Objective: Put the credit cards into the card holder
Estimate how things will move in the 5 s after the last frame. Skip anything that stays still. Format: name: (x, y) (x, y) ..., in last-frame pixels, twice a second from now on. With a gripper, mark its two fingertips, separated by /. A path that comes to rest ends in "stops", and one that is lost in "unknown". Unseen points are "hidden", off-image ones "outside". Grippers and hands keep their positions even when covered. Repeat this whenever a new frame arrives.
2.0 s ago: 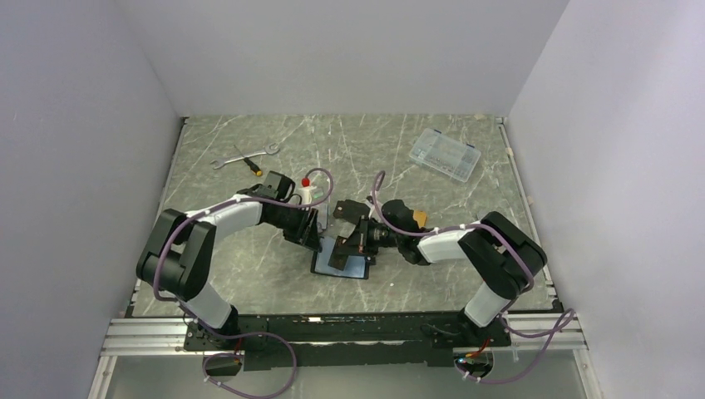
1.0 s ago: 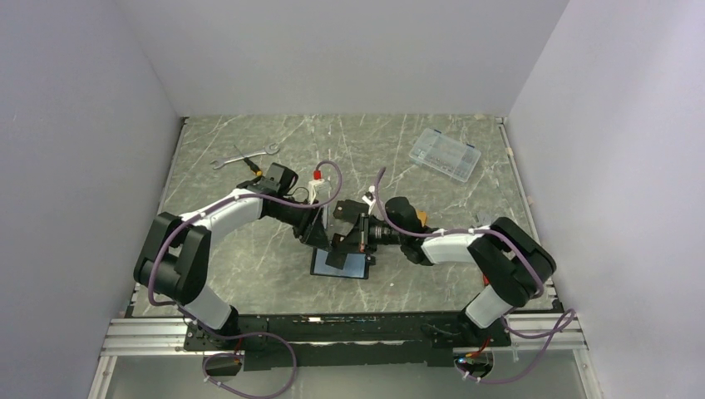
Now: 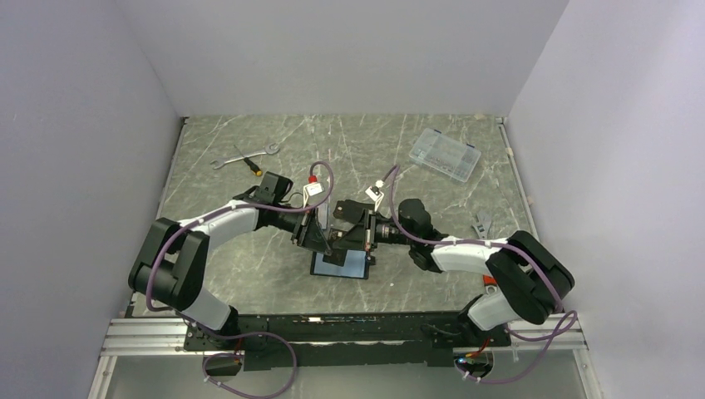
black card holder with blue sleeves: (340, 260) (340, 260) (340, 260) (340, 260) (340, 260) (352, 260) (360, 261) stops
black credit card: (336, 248) (333, 244) (335, 246) (349, 260) (350, 258) (363, 257) (370, 252) stops
robot's left gripper: (331, 252)/(331, 252) (328, 249)/(328, 249) (323, 248)/(326, 251) (315, 238)/(318, 245) (309, 244)/(310, 252) (321, 249)/(321, 257) (330, 254)/(330, 261) stops
robot's right gripper: (334, 244)/(334, 244) (336, 244)/(336, 244) (338, 246)/(338, 246) (352, 262)/(353, 262) (352, 256)/(352, 256) (366, 257)/(366, 258) (375, 255)/(375, 255) (374, 250)/(375, 250) (373, 255)/(373, 255) (373, 249)/(373, 249) (369, 255)/(369, 255)

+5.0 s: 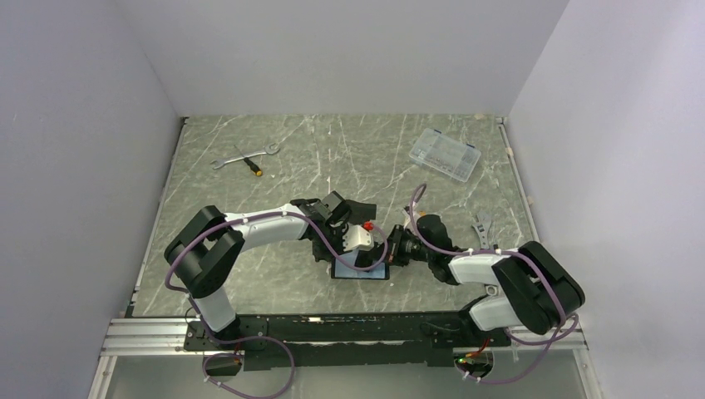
robot's right gripper: (369, 256)/(369, 256) (368, 260)/(368, 261) (364, 261)/(364, 261) (364, 263)/(364, 263) (364, 264)/(365, 264) (360, 264)/(361, 265) (361, 261)/(375, 265) (378, 265)/(379, 265) (377, 263)/(378, 263) (367, 265)/(368, 265) (378, 261)/(378, 261)

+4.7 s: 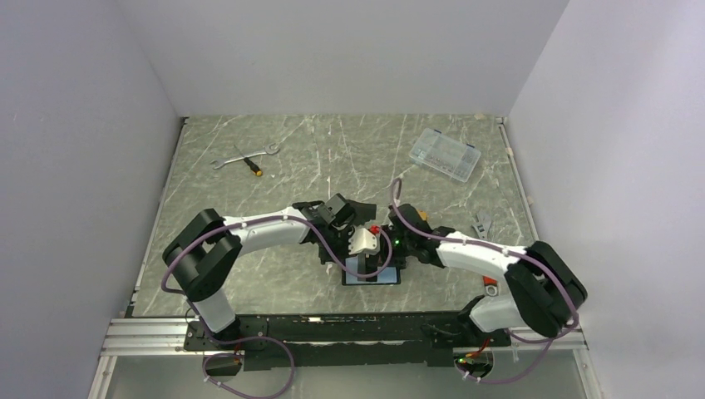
robot's left gripper: (339, 262)/(339, 262) (341, 263)/(341, 263) (339, 263)/(339, 263) (339, 263)/(339, 263) (338, 262)/(338, 262) (349, 224)/(349, 230) (378, 189)/(389, 211) (387, 205)/(404, 220) (400, 209)/(414, 219) (409, 213)/(414, 219) (405, 212)/(407, 215)
robot's right gripper: (370, 262)/(370, 262) (378, 266)/(379, 266) (370, 270)/(370, 270) (369, 267)/(369, 267) (365, 268)/(365, 268) (396, 210)/(412, 218) (413, 218)/(431, 229) (419, 220)/(432, 229) (420, 221)/(430, 228) stops

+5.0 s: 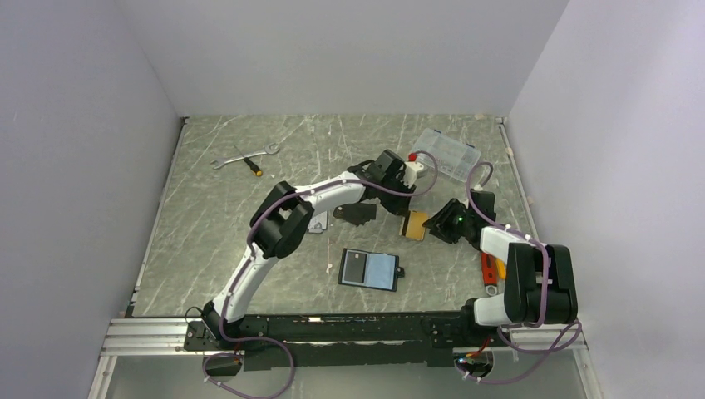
gold credit card with black stripe: (413, 225) (407, 224) (403, 224) (399, 224) (394, 224) (395, 225) (403, 225) (403, 220) (401, 215) (396, 209) (392, 203)
robot's left gripper: (404, 212)/(406, 215) (397, 213)/(399, 214) (397, 215)/(399, 215) (395, 214)/(396, 214) (395, 214)/(395, 214) (393, 216)/(393, 216) (393, 227)/(395, 228) (380, 214)/(392, 215) (379, 214)/(385, 211) (390, 211)/(390, 211) (388, 209)/(388, 209)
robot's right gripper: (424, 223)/(431, 230) (421, 217)/(427, 223) (411, 219)/(415, 225) (403, 222)/(405, 224) (401, 225)/(401, 225) (402, 223)/(402, 223) (406, 220)/(406, 220) (412, 217)/(412, 217) (407, 205)/(407, 205) (406, 199)/(406, 199) (399, 199)/(401, 201)

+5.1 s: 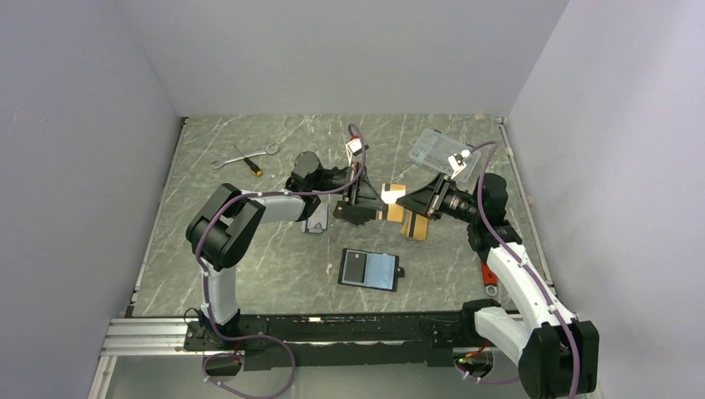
gold credit card with black stripe: (391, 202) (392, 201) (398, 219) (401, 260) (400, 275) (399, 277) (395, 278) (391, 278) (387, 279) (391, 277) (398, 281)
robot's left gripper: (388, 208)/(388, 208) (387, 206)/(387, 206) (373, 201)/(377, 208) (333, 247)/(338, 265) (340, 249)/(342, 269) (341, 252)/(342, 272) (340, 253)/(341, 271) (339, 253)/(340, 270) (344, 250)/(344, 265) (370, 241)/(372, 256) (369, 249)/(369, 264)
robot's right gripper: (397, 200)/(398, 201) (393, 198)/(393, 198) (399, 217)/(399, 217) (403, 260)/(403, 260) (399, 274)/(399, 274) (399, 275)/(400, 275) (397, 274)/(397, 275) (395, 275)/(395, 275) (386, 276)/(387, 276) (391, 272)/(391, 272) (397, 279)/(398, 279)

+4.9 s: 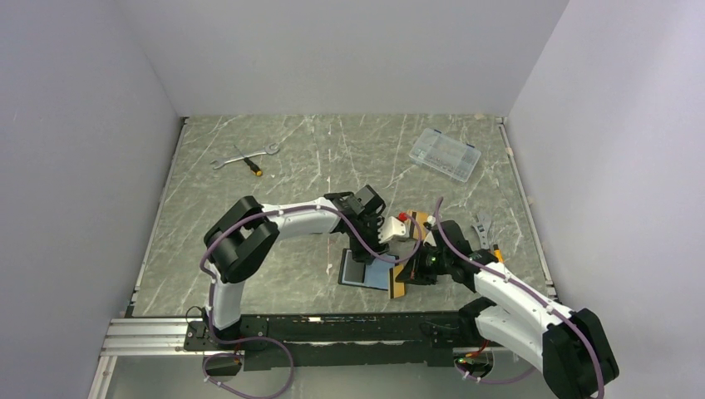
gold credit card with black stripe: (398, 281) (400, 283) (398, 283) (395, 282) (389, 278) (376, 276) (374, 274) (374, 271) stops
robot's left gripper: (370, 249)/(370, 263) (367, 249)/(368, 263) (366, 250)/(367, 264) (366, 249)/(366, 265) (357, 229)/(358, 248) (331, 241)/(331, 259) (335, 243)/(335, 261) (341, 252)/(337, 269) (338, 258)/(334, 273) stops
robot's right gripper: (397, 279)/(398, 279) (400, 281)/(400, 281) (398, 281)/(398, 281) (395, 280)/(395, 280) (390, 273)/(391, 273) (371, 271)/(371, 271) (372, 272)/(372, 272) (374, 266)/(374, 266) (375, 263)/(375, 263) (373, 266)/(374, 266) (375, 258)/(375, 258)

